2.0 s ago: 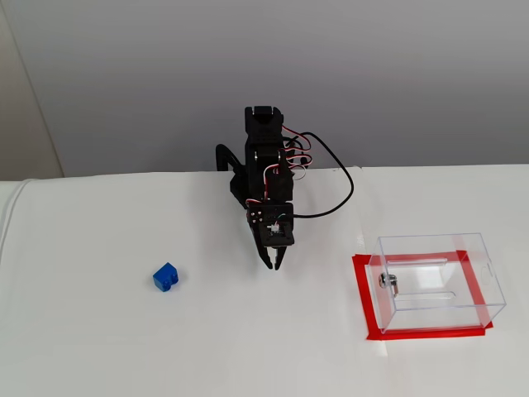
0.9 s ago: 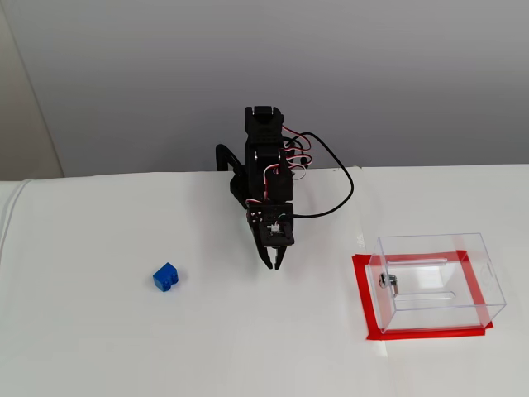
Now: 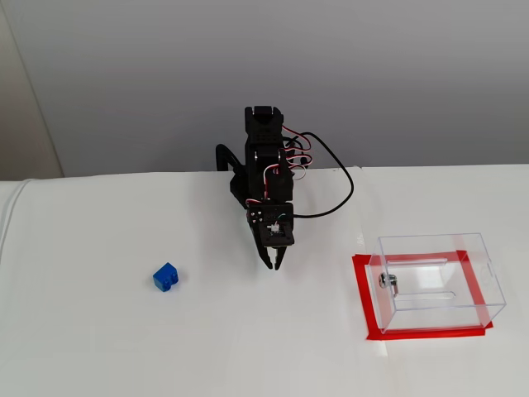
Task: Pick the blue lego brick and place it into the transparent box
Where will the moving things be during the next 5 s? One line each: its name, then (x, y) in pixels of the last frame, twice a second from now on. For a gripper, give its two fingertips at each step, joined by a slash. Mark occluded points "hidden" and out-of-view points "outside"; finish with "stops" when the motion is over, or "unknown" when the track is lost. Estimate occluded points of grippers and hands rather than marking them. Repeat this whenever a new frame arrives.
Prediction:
gripper: (273, 271)/(272, 271) (273, 271)/(272, 271) (273, 271)/(272, 271) (273, 271)/(272, 271) (273, 271)/(272, 271) (272, 271)/(272, 271) (272, 271)/(272, 271) (281, 262)/(281, 262) (285, 258)/(284, 258) (255, 246)/(254, 246) (254, 252)/(253, 252)

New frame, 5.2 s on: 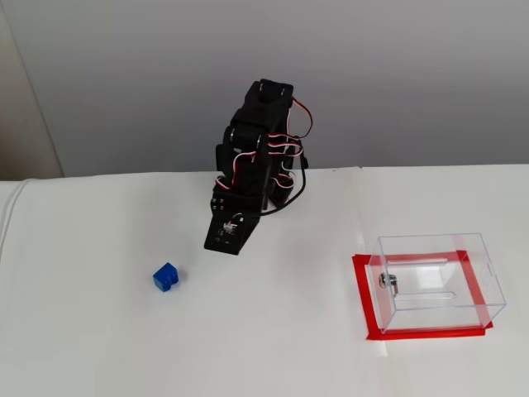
gripper: (235, 253)/(235, 253) (190, 235)/(190, 234) (161, 242)/(157, 239) (157, 261)/(135, 252) (157, 275)/(135, 267) (164, 284)/(142, 277) (169, 288)/(147, 282) (176, 288)/(154, 282) (179, 287)/(157, 281) (181, 288)/(173, 286) (180, 288)/(173, 286)

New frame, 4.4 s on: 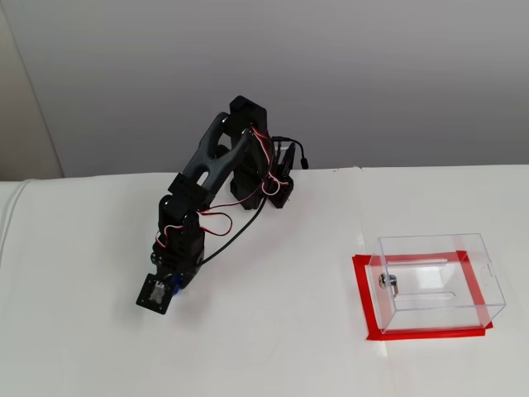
blue lego brick: (171, 281) (168, 277) (164, 273) (174, 263) (203, 243) (286, 251) (345, 236) (394, 235) (425, 244) (438, 253) (432, 268)
gripper: (181, 288)/(169, 285) (181, 288)/(173, 286) (168, 287)/(160, 285) (174, 270)/(166, 266) (206, 257)/(197, 254) (287, 261)/(279, 262) (350, 243)/(344, 247) (396, 240)/(392, 244) (427, 246)/(426, 251) (441, 256)/(439, 262) (441, 256)/(439, 264)

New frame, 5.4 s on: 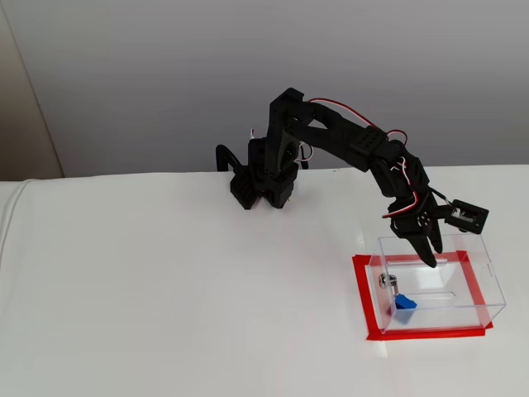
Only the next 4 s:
gripper: (441, 256)/(439, 264) (441, 256)/(439, 264) (439, 256)/(439, 256) (406, 262)/(406, 263) (328, 257)/(328, 258) (280, 250)/(279, 250) (273, 268)/(272, 268) (267, 272)/(266, 272) (265, 271)/(264, 271)

